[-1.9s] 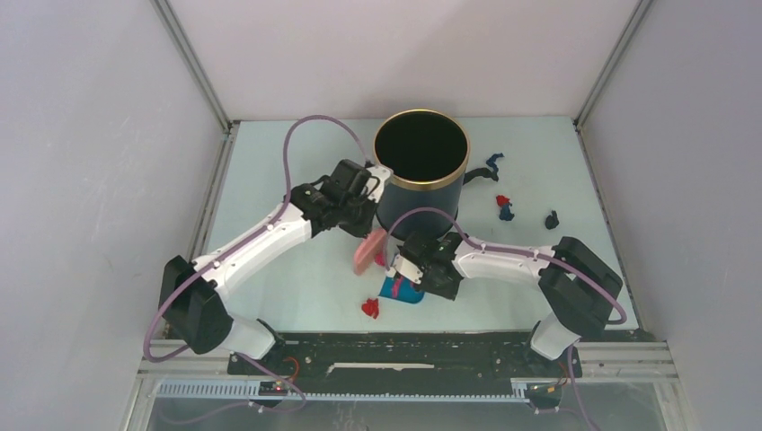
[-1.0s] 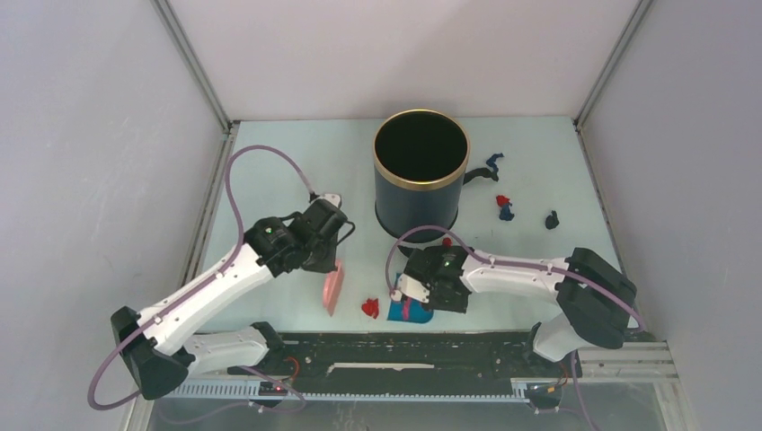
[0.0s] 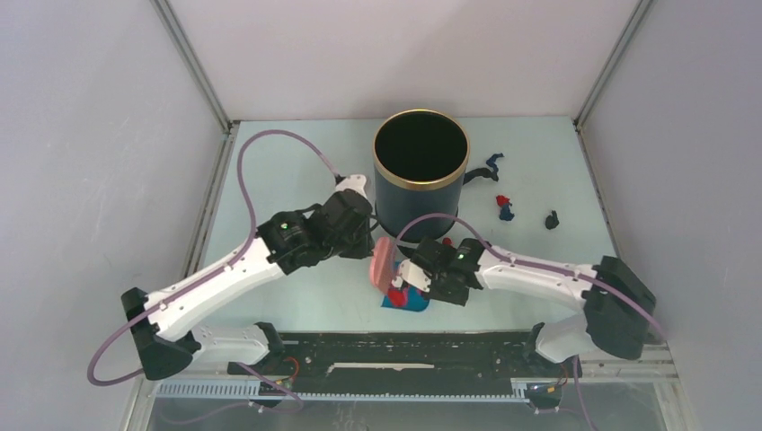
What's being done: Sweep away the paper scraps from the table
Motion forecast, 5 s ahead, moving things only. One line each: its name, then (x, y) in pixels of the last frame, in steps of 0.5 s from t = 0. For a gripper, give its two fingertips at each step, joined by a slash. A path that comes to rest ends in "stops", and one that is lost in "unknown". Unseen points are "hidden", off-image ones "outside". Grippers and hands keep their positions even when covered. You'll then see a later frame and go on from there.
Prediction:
pink hand brush: (380, 261) (314, 236) hidden (314, 256) (318, 253) (322, 252) (328, 252) (338, 237) (348, 223) (380, 233) (411, 257)
blue dustpan: (410, 288) (407, 267) (399, 241) (402, 180) (435, 129) (451, 114) (477, 93) (524, 129) (515, 228) (500, 268) (497, 278)
red paper scrap: (396, 296) (392, 277) (383, 253) (387, 189) hidden hidden hidden hidden hidden hidden hidden
long pink paper scrap: (405, 292) (403, 266) (395, 240) (401, 177) (435, 127) hidden hidden hidden hidden hidden hidden
crumpled pink paper scrap: hidden (380, 246) hidden (380, 246) (380, 246) (380, 246) (380, 246) (380, 246) (380, 246) (402, 258) (428, 289)
long black paper scrap: (420, 251) hidden hidden (420, 251) (420, 251) (420, 251) (420, 251) (420, 251) (420, 251) (430, 257) (446, 268)
robot's left gripper: (371, 244)/(372, 244) (304, 226)/(305, 226) (305, 243)/(306, 243) (309, 238)/(310, 238) (313, 241)/(314, 241) (313, 241)/(313, 241) (317, 242)/(318, 242) (331, 230)/(332, 230) (338, 213)/(338, 213) (364, 224)/(365, 224) (401, 253)/(401, 252)
robot's right gripper: (454, 300)/(455, 295) (453, 284)/(454, 278) (450, 260)/(450, 254) (444, 202)/(446, 196) (488, 149)/(490, 143) (500, 107)/(499, 101) (516, 88)/(515, 82) (613, 142)/(617, 136) (552, 263)/(555, 258) (540, 298)/(542, 294) (538, 301)/(540, 297)

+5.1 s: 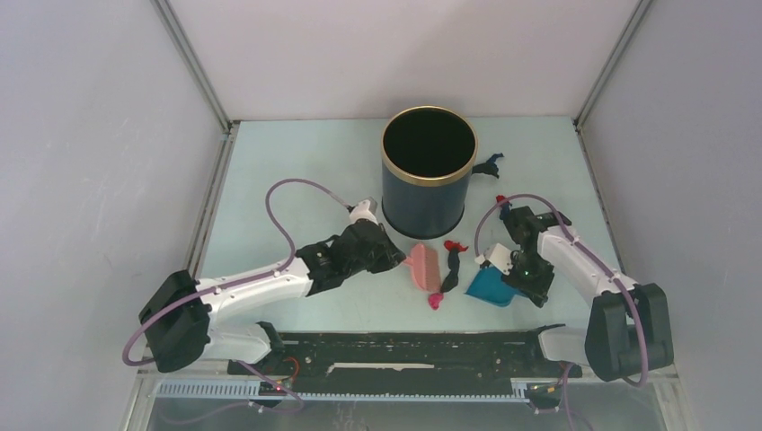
pink hand brush: (419, 265) (411, 273) hidden hidden hidden hidden (400, 289) (445, 293) (456, 292) (428, 281) (392, 272)
blue dustpan: (497, 280) (499, 286) (501, 293) (499, 295) (494, 300) (491, 300) (492, 299) (487, 299) (485, 298) (478, 283) (473, 263)
crumpled pink paper scrap: (435, 300) (435, 304) (435, 304) (435, 304) (433, 304) (433, 304) (433, 304) (458, 305) (469, 305) (462, 291) (456, 273)
long black paper scrap: (451, 271) (450, 274) (450, 274) (450, 275) (451, 286) (452, 294) (452, 294) (468, 294) (480, 295) (477, 285) (474, 270)
red paper scrap: (455, 246) (461, 249) hidden hidden (467, 265) (466, 277) (466, 277) (464, 277) hidden (472, 262) (470, 247)
robot's left gripper: (403, 256)/(403, 256) (425, 259)/(426, 260) (441, 236)/(441, 237) (462, 235)/(462, 236) (463, 253)/(463, 253) (443, 245)/(444, 245) (400, 266)/(400, 266) (449, 265)/(449, 265) (455, 264)/(455, 264) (429, 256)/(429, 256) (378, 254)/(378, 254)
robot's right gripper: (539, 304)/(541, 299) (542, 310)/(544, 306) (545, 317)/(547, 312) (544, 318)/(545, 314) (540, 319)/(541, 314) (536, 315)/(537, 310) (538, 312)/(539, 307) (533, 310)/(534, 304) (529, 313)/(529, 308) (520, 306)/(521, 301) (516, 291)/(518, 286)

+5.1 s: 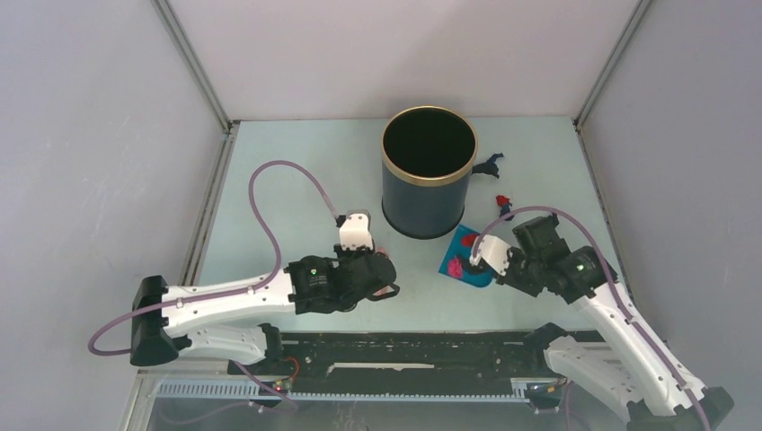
pink hand brush: (381, 270) (380, 272) (379, 278) (382, 280) (387, 282) hidden hidden (499, 204) (506, 161) (510, 143) hidden
blue dustpan: (472, 257) (461, 215) (454, 150) (455, 121) (465, 109) (503, 126) (561, 170) (583, 208) (572, 227) (565, 227) (556, 226)
crumpled pink paper scrap: (455, 267) (445, 226) (435, 161) (427, 149) hidden hidden hidden hidden hidden hidden hidden
long black paper scrap: (473, 265) (465, 226) (455, 163) hidden hidden hidden hidden hidden hidden hidden hidden
red paper scrap: (469, 240) (465, 204) hidden hidden hidden hidden hidden hidden hidden hidden hidden
robot's left gripper: (372, 259)/(373, 259) (373, 261)/(373, 261) (370, 266)/(371, 266) (371, 266)/(372, 266) (375, 267)/(376, 267) (399, 271)/(400, 272) (471, 252)/(472, 252) (516, 208)/(516, 208) (519, 162)/(520, 162) (507, 141)/(507, 141) (497, 164)/(497, 165)
robot's right gripper: (515, 282)/(517, 277) (508, 243)/(510, 237) (500, 180)/(502, 175) (505, 125)/(506, 119) (512, 105)/(511, 100) (557, 113)/(561, 107) (593, 219)/(599, 216) (598, 256)/(603, 255) (582, 272)/(587, 270) (576, 270)/(580, 269) (567, 267)/(571, 266)

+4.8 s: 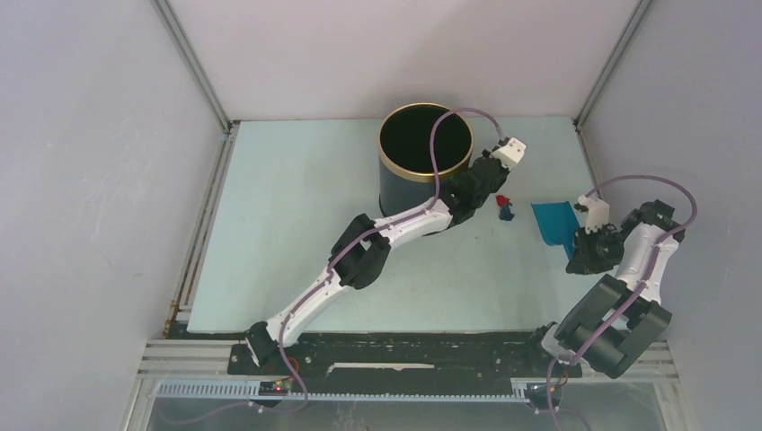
pink hand brush: hidden hidden (517, 210) (503, 173) hidden hidden hidden hidden hidden hidden (467, 286)
blue dustpan: (557, 226) (556, 225) (574, 224) (567, 229) (561, 232) (557, 231) (560, 237) (563, 248) (571, 254) (554, 260) (525, 269)
large black paper scrap: hidden hidden (485, 224) (487, 234) (488, 236) (488, 236) (488, 269) (481, 301) (476, 299) (478, 300) (485, 301)
blue paper scrap: hidden hidden (491, 177) hidden hidden hidden hidden hidden (476, 265) stops
red paper scrap: (502, 200) hidden (499, 214) hidden (499, 214) (499, 214) hidden hidden (512, 260) hidden hidden
blue paper scrap: (506, 213) (506, 213) hidden (513, 233) (513, 233) (513, 234) (524, 253) (532, 267) (528, 266) hidden hidden
robot's left gripper: (499, 157)/(499, 157) (505, 189)/(505, 190) (516, 218)/(517, 218) (509, 175)/(509, 175) (505, 157)/(506, 158) (504, 178)/(504, 179) (499, 224)/(500, 225) (485, 262)/(485, 262) (453, 243)/(453, 244) (422, 277)/(423, 277) (458, 265)/(459, 265)
robot's right gripper: (569, 268)/(573, 267) (569, 267)/(574, 266) (582, 269)/(587, 267) (579, 271)/(584, 270) (572, 275)/(576, 274) (569, 273)/(573, 273) (577, 276)/(581, 274) (610, 274)/(613, 270) (633, 261)/(633, 255) (603, 251)/(603, 246) (568, 256)/(567, 252)

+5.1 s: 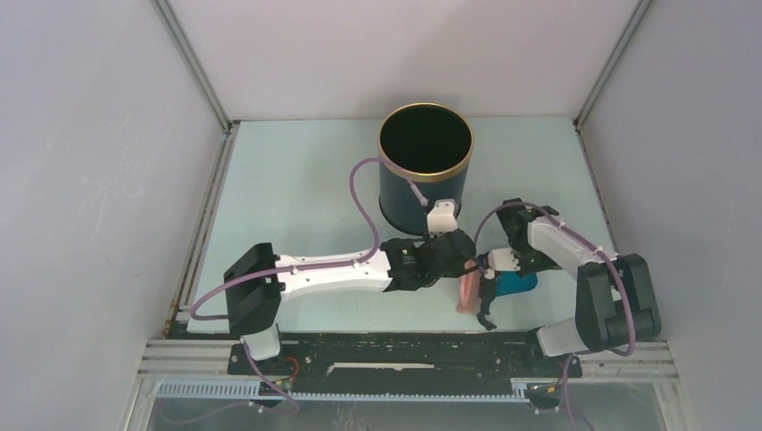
pink hand brush: (467, 286) (474, 279) (464, 262) (441, 251) (415, 261) (413, 274) (410, 281) (406, 282) (406, 283) (442, 267) (524, 232)
blue dustpan: (517, 271) (508, 275) (503, 269) (501, 260) (498, 244) (486, 172) (475, 123) (466, 103) (500, 94) (593, 127) (618, 175)
large black paper scrap: (487, 301) (492, 297) (486, 283) (462, 270) (431, 272) stops
blue paper scrap: (482, 262) hidden hidden (482, 239) (476, 221) (466, 151) hidden hidden hidden hidden hidden
red paper scrap: hidden hidden hidden (492, 241) (489, 220) (482, 151) hidden hidden hidden hidden hidden
blue paper scrap: hidden hidden hidden hidden (482, 221) (475, 147) hidden hidden hidden hidden hidden
robot's left gripper: (462, 260)/(463, 260) (467, 257)/(468, 257) (456, 242)/(457, 242) (429, 225)/(430, 225) (406, 243)/(407, 243) (403, 257)/(403, 257) (402, 262)/(402, 262) (395, 265)/(395, 265) (394, 265)/(395, 265) (424, 246)/(425, 246) (527, 223)/(528, 223)
robot's right gripper: (560, 266)/(559, 261) (550, 280)/(549, 276) (540, 288)/(541, 284) (540, 285)/(541, 281) (544, 263)/(545, 257) (539, 194)/(541, 188) (517, 121)/(518, 115) (500, 84)/(499, 79) (530, 82)/(531, 76) (604, 205)/(610, 202) (613, 224)/(620, 224)

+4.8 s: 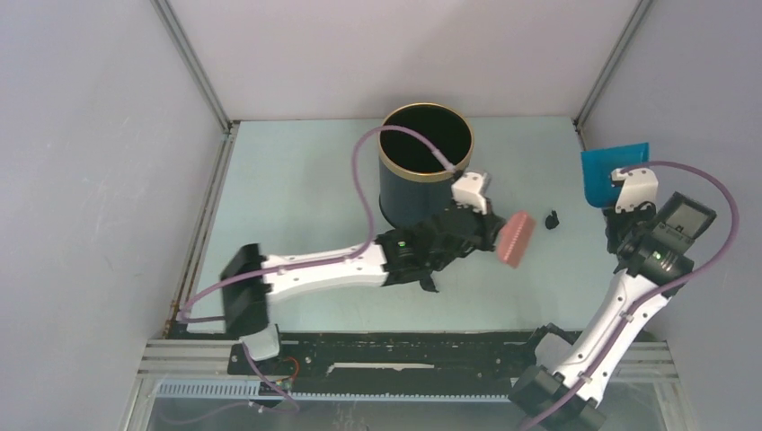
pink hand brush: (511, 238) (551, 218) (554, 221) (530, 240) (471, 274) (411, 288) (335, 256) hidden (355, 265) (412, 270) (407, 255)
blue dustpan: (616, 177) (624, 169) (626, 165) (624, 163) (609, 161) (571, 165) (492, 242) (472, 278) (464, 275) (456, 278) (452, 281)
dark bin with gold rim: (424, 168) (423, 167) (418, 166) (411, 166) (394, 170) stops
large black paper scrap: (429, 273) (429, 273) (429, 273) (429, 273) (429, 273) (421, 268) (414, 272) (412, 273) (414, 274) (431, 287) (446, 299)
small black paper scrap: (551, 220) (551, 220) hidden hidden hidden hidden (404, 283) (404, 283) (406, 285) (424, 294) (423, 293)
robot's left gripper: (503, 220)/(503, 220) (553, 206)/(554, 206) (538, 202)/(538, 202) (506, 226)/(507, 225) (447, 259)/(448, 258) (394, 272)/(394, 272) (311, 239)/(311, 239) (303, 240)/(304, 240) (357, 238)/(357, 238) (411, 250)/(411, 250) (380, 235)/(380, 235)
robot's right gripper: (610, 229)/(616, 228) (611, 215)/(618, 215) (610, 216)/(617, 216) (606, 215)/(613, 214) (590, 211)/(596, 211) (565, 214)/(570, 212) (518, 274)/(519, 269) (521, 296)/(521, 291) (509, 283)/(510, 278) (500, 286)/(500, 281) (499, 291)/(499, 286)

